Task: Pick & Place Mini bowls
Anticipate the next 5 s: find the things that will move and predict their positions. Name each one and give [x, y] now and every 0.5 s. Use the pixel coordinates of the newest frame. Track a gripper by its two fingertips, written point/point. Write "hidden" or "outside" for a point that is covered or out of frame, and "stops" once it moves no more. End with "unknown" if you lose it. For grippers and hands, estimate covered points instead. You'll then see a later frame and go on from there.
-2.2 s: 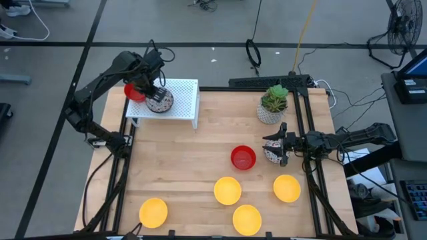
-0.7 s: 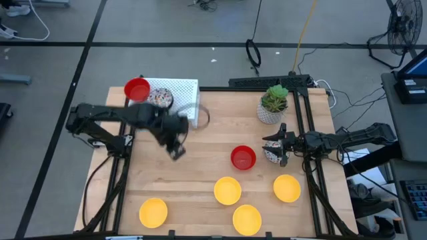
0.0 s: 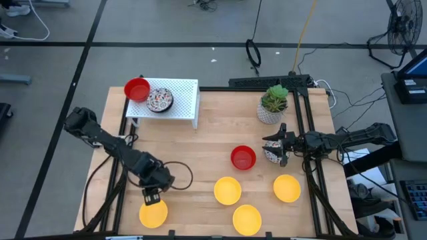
yellow mini bowl: [153, 213] [153, 213] [154, 215] [173, 185] [192, 156] [200, 129] [192, 106] [184, 87] [182, 85] [181, 82] hidden
robot's left gripper: [147, 189]/[148, 193] [148, 196]/[148, 200] [152, 201]/[152, 203] [157, 198]/[157, 198] [185, 167]/[185, 167] [198, 102]/[198, 102] [181, 82]/[181, 82] [174, 78]/[175, 78] [175, 75]/[176, 76] [174, 72]/[179, 77] [192, 97]/[195, 104]

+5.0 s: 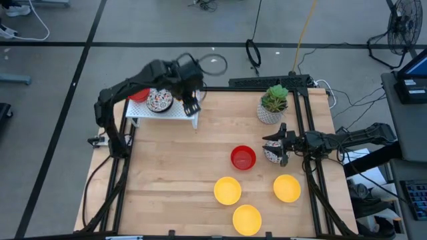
red mini bowl: [243, 157] [243, 157] [243, 157] [243, 157] [243, 157] [243, 157] [243, 157] [241, 158] [235, 163] [230, 167] [227, 168]
robot's left gripper: [192, 97]/[195, 104] [196, 123]/[198, 130] [195, 141]/[196, 148] [191, 141]/[192, 148] [193, 143]/[194, 150] [198, 148]/[199, 155] [203, 150]/[205, 157] [204, 147]/[206, 155] [218, 154]/[217, 162] [224, 163]/[222, 175] [224, 175]/[221, 182]
robot's right gripper: [263, 146]/[263, 139] [263, 144]/[264, 137] [269, 136]/[270, 128] [271, 134]/[271, 127] [256, 144]/[256, 136] [252, 169]/[249, 162] [249, 171]/[247, 164] [246, 168]/[246, 167] [238, 177]/[238, 177] [233, 177]/[233, 177] [232, 177]/[232, 177]

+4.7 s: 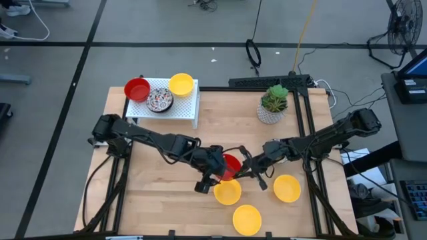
red mini bowl: [228, 167] [226, 168] [225, 166] [217, 145] [208, 123] hidden hidden [136, 88] stops
robot's left gripper: [224, 171]/[220, 182] [222, 179]/[222, 179] [224, 178]/[224, 178] [219, 162]/[219, 162] [190, 109]/[191, 110] [150, 84]/[151, 85] [145, 84]/[145, 85] [147, 89]/[148, 90] [147, 87]/[151, 89] [150, 78]/[158, 82] [179, 89]/[183, 93]
robot's right gripper: [232, 177]/[232, 177] [232, 177]/[232, 176] [238, 179]/[235, 171] [251, 176]/[247, 169] [251, 176]/[247, 168] [249, 173]/[245, 165] [249, 172]/[245, 164] [247, 167]/[243, 159] [247, 167]/[243, 159] [241, 146]/[241, 138] [252, 139]/[254, 132]

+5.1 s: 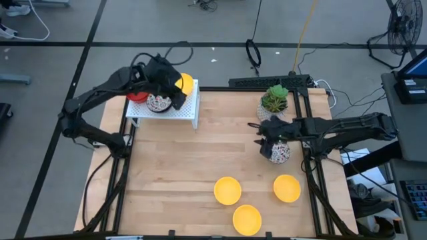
speckled patterned mini bowl: [277, 151] [277, 151] [277, 151] [277, 151] [273, 149] [263, 145] [254, 140] [240, 138] [227, 135] stops
robot's left gripper: [182, 90]/[186, 94] [191, 97]/[193, 102] [192, 103]/[194, 109] [192, 102]/[194, 108] [191, 102]/[194, 108] [191, 103]/[193, 109] [195, 105]/[197, 111] [199, 109]/[201, 114] [198, 110]/[200, 116] [202, 122]/[203, 128] [213, 143]/[212, 149]
robot's right gripper: [254, 141]/[256, 134] [257, 155]/[260, 150] [264, 155]/[269, 150] [265, 159]/[269, 154] [266, 161]/[269, 156] [268, 158]/[269, 157] [250, 151]/[250, 150] [228, 145]/[228, 145] [224, 147]/[224, 143] [240, 145]/[241, 137] [253, 142]/[254, 134]

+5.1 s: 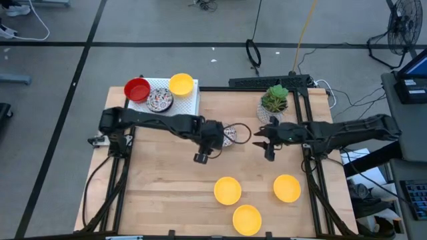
robot's left gripper: [215, 143]/[213, 149] [220, 143]/[219, 149] [220, 141]/[219, 145] [220, 139]/[220, 139] [208, 117]/[209, 117] [160, 98]/[160, 98] [160, 100]/[160, 101] [162, 104]/[163, 105] [166, 106]/[167, 107] [163, 100]/[168, 106] [166, 96]/[173, 103]

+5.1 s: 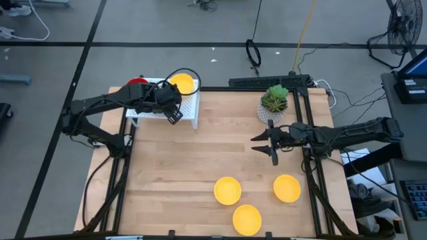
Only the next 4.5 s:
yellow mini bowl: [287, 188] [287, 188] [287, 188] [287, 188] [284, 184] [280, 179] [273, 166] [269, 159] stops
robot's left gripper: [167, 99]/[174, 106] [177, 104]/[183, 111] [178, 108]/[184, 116] stops
robot's right gripper: [251, 146]/[251, 140] [260, 153]/[261, 147] [276, 194]/[277, 189] [275, 197]/[276, 191] [273, 197]/[275, 191] [269, 191]/[270, 185] [260, 176]/[259, 171] [263, 173]/[262, 167] [263, 172]/[262, 167] [266, 172]/[265, 165]

